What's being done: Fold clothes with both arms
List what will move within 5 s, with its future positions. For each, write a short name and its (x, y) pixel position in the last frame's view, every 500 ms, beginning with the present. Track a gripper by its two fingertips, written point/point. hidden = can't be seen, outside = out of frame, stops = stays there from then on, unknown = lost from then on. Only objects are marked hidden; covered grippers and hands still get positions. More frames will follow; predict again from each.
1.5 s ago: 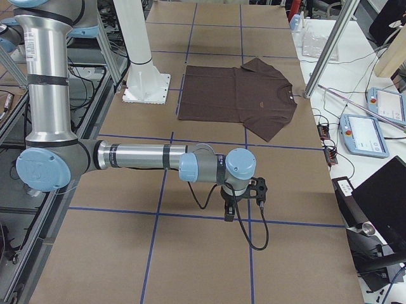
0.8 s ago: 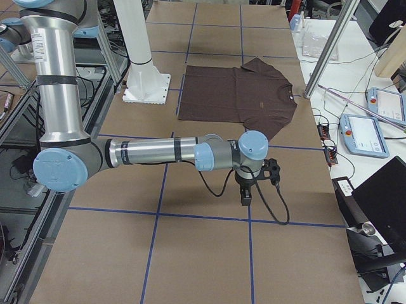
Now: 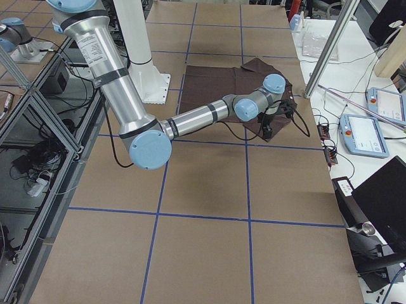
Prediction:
robot's left gripper: outside outside outside outside outside outside outside outside outside outside outside/(250, 1)
robot's right gripper: (259, 124)/(264, 139) (264, 125)/(267, 140) (264, 130)/(267, 143) (268, 130)/(270, 143) (267, 133)/(269, 144) (266, 134)/(268, 144) (266, 135)/(267, 139) (270, 124)/(270, 124) (268, 102)/(268, 102) (263, 96)/(264, 97) (260, 90)/(262, 100)

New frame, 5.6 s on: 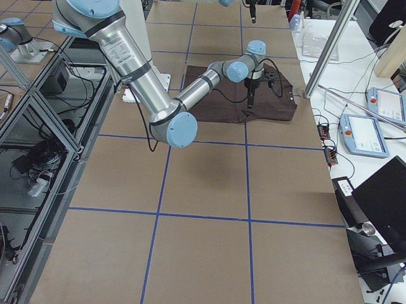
robot's left gripper: (254, 20)/(254, 24) (258, 40)/(259, 46) (259, 50)/(261, 56) (258, 55)/(260, 61) (258, 55)/(259, 61) (258, 55)/(259, 61) (258, 57)/(259, 61) (259, 59)/(259, 60) (259, 59)/(259, 59) (260, 58)/(260, 58) (263, 64)/(263, 64)
robot's right gripper: (249, 96)/(249, 108) (240, 102)/(239, 114) stops

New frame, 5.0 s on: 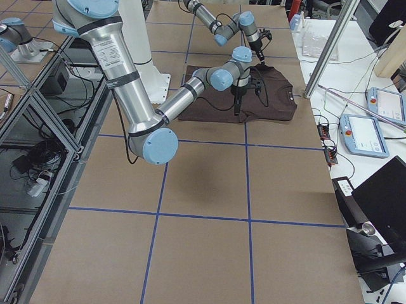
robot's left gripper: (263, 65)/(263, 65) (264, 78)/(264, 78) (265, 79)/(265, 79) (263, 79)/(264, 82) (254, 74)/(257, 78) (242, 58)/(244, 63) (236, 47)/(236, 52) stops
robot's right gripper: (237, 102)/(236, 115) (236, 103)/(236, 116) (236, 103)/(236, 116) (236, 103)/(235, 115) (232, 102)/(231, 115) (211, 105)/(208, 118) (187, 109)/(183, 120) (180, 109)/(176, 121) (180, 111)/(176, 122) (179, 111)/(175, 122) (179, 115)/(177, 121)

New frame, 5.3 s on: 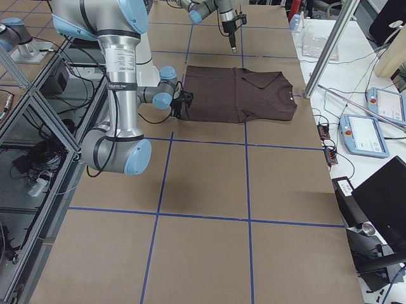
dark brown T-shirt: (237, 95) (237, 95) (237, 95) (237, 95) (237, 95) (237, 95) (236, 95) (236, 94) (234, 93) (225, 92) (216, 91)
robot's left gripper: (235, 48)/(235, 53) (234, 49)/(235, 54) (215, 54)/(217, 59) (197, 55)/(200, 62) (191, 59)/(195, 66) (188, 63)/(192, 70) (187, 64)/(191, 70) (188, 66)/(190, 70) (189, 68)/(189, 68) (187, 65)/(187, 65) (170, 59)/(170, 59)
robot's right gripper: (179, 116)/(178, 118) (179, 117)/(179, 118) (180, 113)/(180, 114) (181, 110)/(181, 111) (181, 110)/(181, 110) (181, 110)/(181, 110) (181, 109)/(181, 110) (181, 110)/(181, 110) (182, 110)/(182, 110) (179, 109)/(179, 109) (161, 104)/(161, 104)

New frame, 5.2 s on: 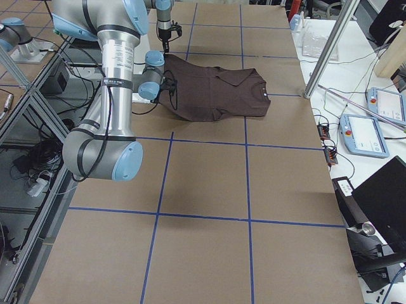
dark brown T-shirt: (213, 91) (219, 92) (225, 93) (230, 92) (234, 92) (236, 92) (238, 92) stops
robot's left gripper: (167, 57)/(167, 58) (172, 55)/(172, 56) (196, 56)/(197, 57) (221, 56)/(221, 57) (235, 59)/(235, 59) (246, 59)/(246, 59) (250, 62)/(250, 63) (251, 63)/(251, 64) (251, 63)/(251, 64) (250, 63)/(251, 65) (250, 56)/(252, 62)
robot's right gripper: (157, 102)/(157, 103) (168, 100)/(168, 100) (195, 98)/(194, 98) (223, 101)/(223, 101) (243, 106)/(243, 106) (250, 106)/(250, 107) (258, 108)/(258, 108) (262, 112)/(262, 112) (262, 110)/(262, 110) (261, 107)/(261, 110) (250, 98)/(250, 111)

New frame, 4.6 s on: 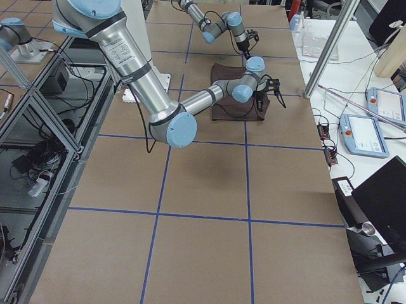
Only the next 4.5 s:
dark brown T-shirt: (239, 93) (239, 93) (239, 93) (239, 93) (236, 96) (231, 100) (221, 104) (211, 108) stops
robot's left gripper: (249, 62)/(251, 65) (250, 54)/(252, 60) (249, 49)/(250, 54) (249, 47)/(249, 52) (249, 47)/(249, 52) (248, 46)/(249, 51) (246, 45)/(246, 49) (236, 47)/(237, 50) (215, 61)/(219, 65) (203, 70)/(207, 75)
robot's right gripper: (260, 105)/(260, 111) (244, 98)/(245, 111) (221, 104)/(222, 117) (218, 109)/(218, 122) (218, 115)/(218, 119) (208, 118)/(208, 119) (178, 120)/(178, 120) (173, 111)/(173, 117) (191, 100)/(191, 115) (196, 97)/(196, 112)

